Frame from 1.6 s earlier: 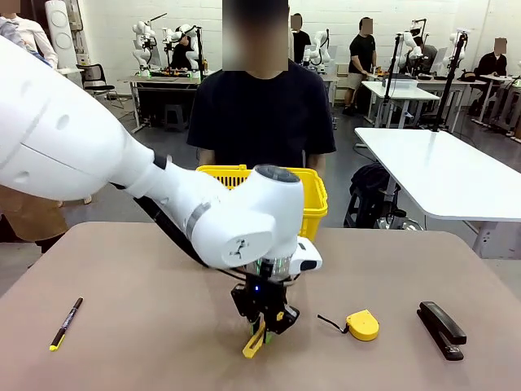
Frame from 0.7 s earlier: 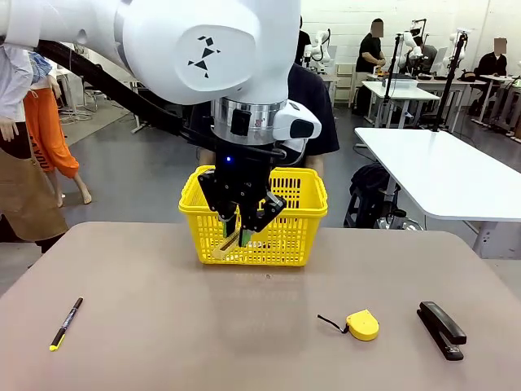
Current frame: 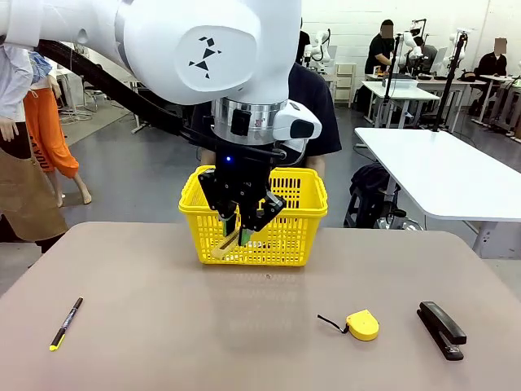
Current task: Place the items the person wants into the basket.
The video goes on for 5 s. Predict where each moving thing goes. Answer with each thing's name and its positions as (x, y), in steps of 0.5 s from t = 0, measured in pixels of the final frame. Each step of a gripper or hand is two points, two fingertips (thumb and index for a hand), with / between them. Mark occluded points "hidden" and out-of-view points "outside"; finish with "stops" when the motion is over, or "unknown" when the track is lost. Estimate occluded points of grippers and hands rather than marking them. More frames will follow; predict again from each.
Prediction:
yellow utility knife: (239, 231) (240, 216) (241, 202) (246, 230) (249, 246) stops
robot's left gripper: (243, 240)/(231, 234) (223, 187)/(217, 181) (239, 176)/(233, 171) (239, 179)/(233, 175) (240, 179)/(234, 175) (248, 177)/(228, 164) (249, 174)/(228, 161) (248, 175)/(223, 160) (226, 198)/(200, 180) (168, 250)/(143, 225) (169, 251)/(143, 226)

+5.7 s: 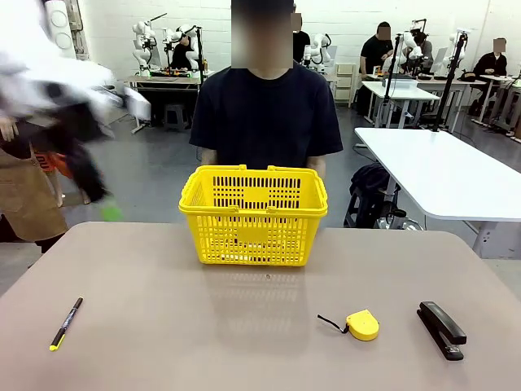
person's hand: outside outside outside outside (141, 131)/(132, 125) (81, 189)/(70, 213) (75, 195)/(64, 225) (67, 203)/(57, 233) (65, 201)/(55, 231) (69, 194)/(60, 223) (81, 188)/(71, 217)
robot's left gripper: (130, 224)/(116, 202) outside outside outside outside outside outside outside outside outside (24, 206)/(7, 193)

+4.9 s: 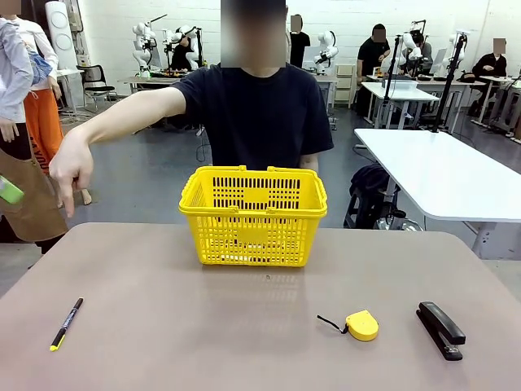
black and yellow marker pen: (67, 324) (67, 324) (67, 324) (67, 324) (67, 324) (67, 324) (67, 324) (67, 324) (67, 324) (67, 324) (61, 314)
person's hand: (80, 188)/(70, 217) (86, 189)/(76, 217) (93, 191)/(81, 218) (96, 191)/(85, 219) (100, 191)/(89, 219) (116, 191)/(107, 214) (142, 190)/(135, 204) (157, 190)/(152, 199) outside outside outside
robot's left gripper: (9, 193)/outside (56, 254)/(27, 241) (73, 258)/(42, 247) (73, 255)/(42, 245) (87, 270)/(54, 257) (103, 288)/(66, 278) (95, 298)/(58, 291) (89, 309)/(51, 304) (89, 313)/(51, 308) (87, 316)/(57, 312) (78, 317)/(68, 316)

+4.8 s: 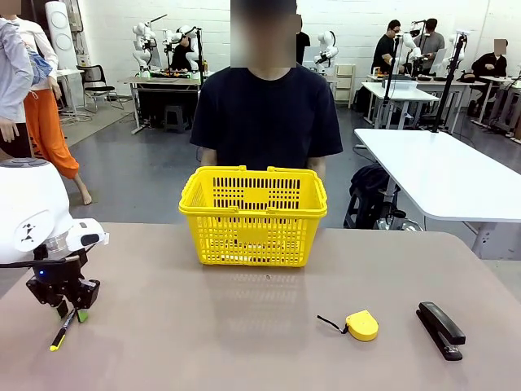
black and yellow marker pen: (67, 324) (52, 298) (37, 272) (26, 248) (31, 234) (36, 219) (53, 206) (121, 195) (188, 185) (232, 184) (237, 191)
robot's left gripper: (75, 317)/(71, 317) (76, 317)/(71, 316) (71, 309)/(66, 308) (40, 233)/(36, 231) (41, 209)/(37, 207) (41, 209)/(37, 207) (73, 194)/(70, 191) (177, 157)/(175, 155) (222, 164)/(221, 161) (247, 191)/(247, 189) (247, 191)/(247, 189)

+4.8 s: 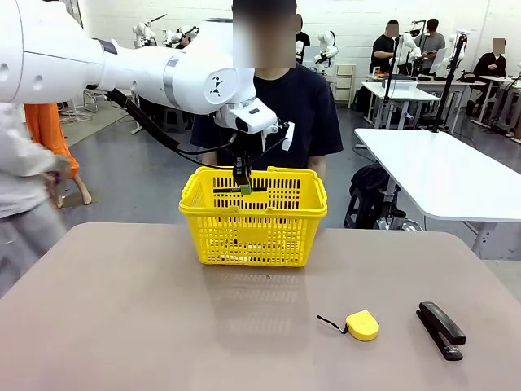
black and yellow marker pen: (237, 191) (237, 191) (237, 203) (238, 209) (238, 223) (239, 238) (239, 252) stops
robot's left gripper: (247, 193)/(248, 190) (247, 192)/(248, 190) (247, 204)/(247, 202) (247, 216)/(248, 204) (247, 216)/(248, 200) (246, 216)/(248, 198) (244, 202)/(245, 185) (190, 177)/(193, 157) (101, 223)/(111, 195) (106, 233)/(115, 207) (104, 231)/(113, 204)

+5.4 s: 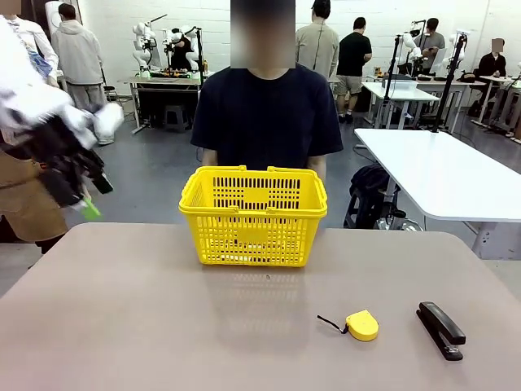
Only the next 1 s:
robot's left gripper: (95, 217)/(109, 194) outside outside

